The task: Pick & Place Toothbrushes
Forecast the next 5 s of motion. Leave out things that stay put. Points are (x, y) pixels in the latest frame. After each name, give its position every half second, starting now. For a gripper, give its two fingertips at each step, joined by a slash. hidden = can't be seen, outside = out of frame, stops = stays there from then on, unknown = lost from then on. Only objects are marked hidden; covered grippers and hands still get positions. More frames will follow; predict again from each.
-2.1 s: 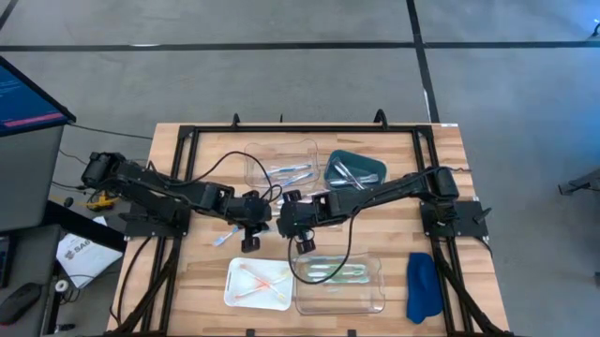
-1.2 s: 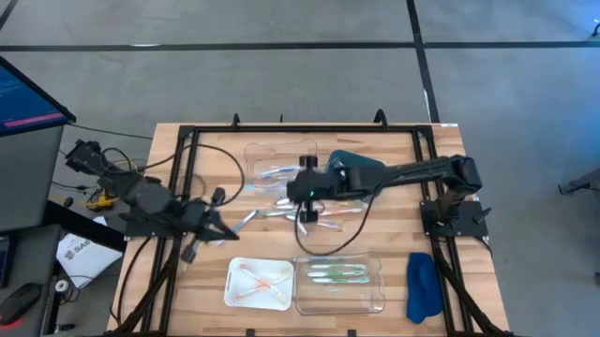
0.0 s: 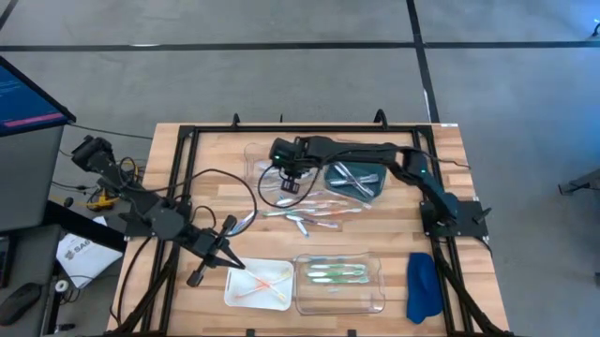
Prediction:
robot's left gripper: (246, 268)/(245, 268) (240, 275)/(240, 275) (240, 276)/(240, 276) (240, 276)/(240, 276) (244, 270)/(244, 270) (248, 274)/(248, 274) (251, 274)/(251, 275) (259, 261)/(258, 261) (270, 231)/(270, 231) (253, 219)/(253, 219) (241, 227)/(241, 229)
robot's right gripper: (290, 168)/(291, 167) (295, 171)/(296, 168) (294, 171)/(297, 162) (293, 168)/(296, 155) (275, 174)/(277, 159) (269, 209)/(267, 193) (273, 223)/(272, 209) (286, 210)/(285, 195) (306, 192)/(306, 176) (311, 192)/(311, 177) (311, 191)/(311, 175)

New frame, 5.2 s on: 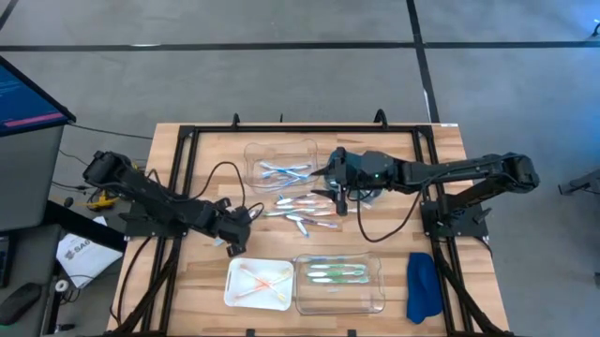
blue and white toothbrush: (236, 227) (235, 227) (234, 227) (235, 227) (239, 223) (243, 221) (260, 222) (275, 222) (284, 222) (289, 221) (290, 215)
robot's left gripper: (239, 227)/(240, 231) (232, 219)/(236, 230) (225, 221)/(230, 232) (228, 227)/(229, 231) (231, 225)/(231, 225) (235, 223)/(235, 223) (250, 225)/(250, 226) (259, 228)/(259, 228) (280, 223)/(280, 223) stops
robot's right gripper: (311, 191)/(311, 175) (312, 193)/(313, 177) (313, 194)/(314, 179) (312, 193)/(313, 178) (312, 195)/(313, 180) (301, 205)/(301, 190) (290, 222)/(288, 207) (285, 227)/(282, 212) (290, 228)/(288, 213) (296, 226)/(294, 212) (297, 220)/(296, 217)

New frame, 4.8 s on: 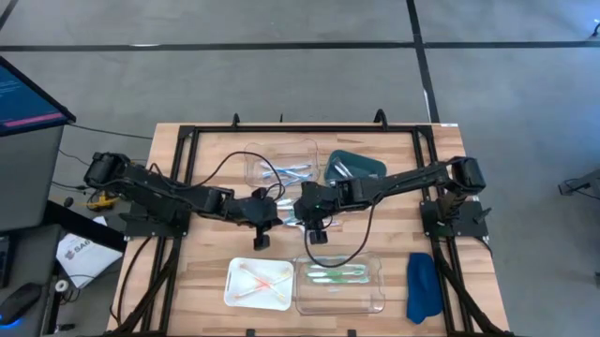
blue and white toothbrush: (292, 220) (286, 208) (280, 195) (280, 177) (284, 163) (284, 170) stops
robot's left gripper: (282, 223)/(282, 223) (282, 221)/(282, 221) (280, 211)/(281, 220) (271, 219)/(270, 232) (271, 219)/(270, 232) (270, 225)/(268, 238) (268, 230)/(266, 242) (268, 230)/(267, 242) (268, 229)/(267, 241) (269, 229)/(266, 241) (271, 221)/(270, 232)
robot's right gripper: (296, 223)/(295, 215) (298, 220)/(298, 218) (297, 210)/(297, 209) (294, 172)/(295, 171) (290, 166)/(290, 165) (285, 167)/(286, 166) (294, 168)/(294, 166) (293, 171)/(296, 166) (286, 174)/(288, 164) (291, 209)/(291, 198) (290, 224)/(289, 213)

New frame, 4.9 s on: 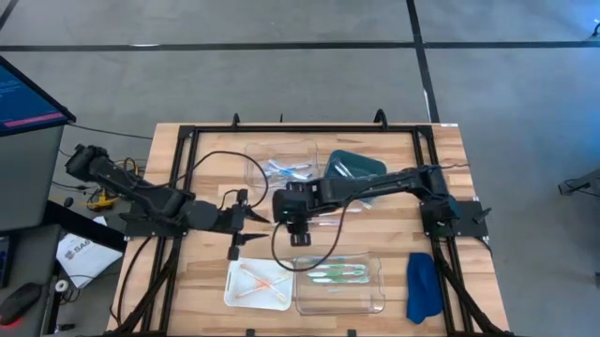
robot's left gripper: (270, 224)/(269, 235) (274, 219)/(273, 231) (295, 207)/(295, 218) (298, 208)/(297, 218) (291, 212)/(290, 221) (279, 212)/(279, 221) (270, 217)/(271, 226) (273, 221)/(274, 230) (274, 224)/(274, 227) (270, 219)/(270, 219) (273, 217)/(274, 218)
robot's right gripper: (287, 224)/(286, 213) (303, 204)/(304, 193) (331, 192)/(331, 180) (333, 181)/(335, 170) (328, 183)/(330, 172) (328, 183)/(330, 173) (328, 183)/(330, 173) (328, 183)/(330, 173) (328, 183)/(330, 173) (328, 191)/(329, 180) (328, 201)/(328, 190)

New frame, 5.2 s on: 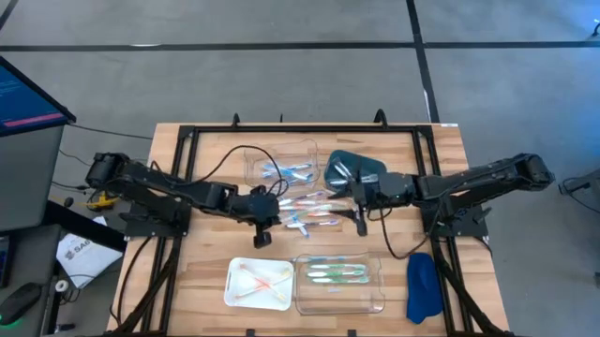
green and white toothbrush: (303, 213) (309, 241) (316, 268) (318, 274) (319, 274) (327, 277) (332, 280) (333, 285) stops
robot's left gripper: (279, 221)/(279, 221) (298, 252)/(298, 252) (300, 270)/(300, 271) (297, 275)/(297, 276) (299, 276)/(299, 278) (301, 273)/(300, 286) (306, 273)/(304, 291) (303, 284)/(301, 301) stops
robot's right gripper: (328, 211)/(327, 199) (328, 249)/(325, 234) (324, 284)/(320, 269) (326, 279)/(325, 271) (332, 276)/(332, 276) (337, 281)/(337, 280) (344, 280)/(344, 280) (340, 284)/(340, 283) (341, 287)/(341, 282) (343, 285)/(343, 277) (339, 267)/(340, 259)

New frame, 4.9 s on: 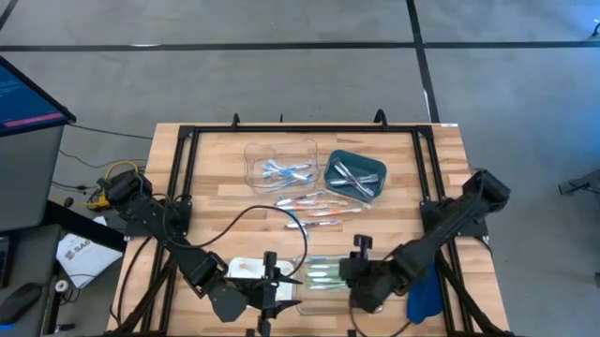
robot's left gripper: (303, 284)/(301, 301) (298, 257)/(297, 273) (297, 236)/(297, 250) (307, 201)/(307, 214) (302, 214)/(302, 226) (290, 206)/(291, 217) (287, 214)/(287, 221) (286, 208)/(286, 214) (285, 205)/(286, 211) (286, 206)/(286, 212) (288, 200)/(290, 206)
robot's right gripper: (340, 274)/(341, 266) (339, 242)/(341, 233) (331, 224)/(334, 216) (330, 221)/(330, 212) (327, 212)/(327, 203) (314, 202)/(315, 193) (315, 192)/(317, 184) stops

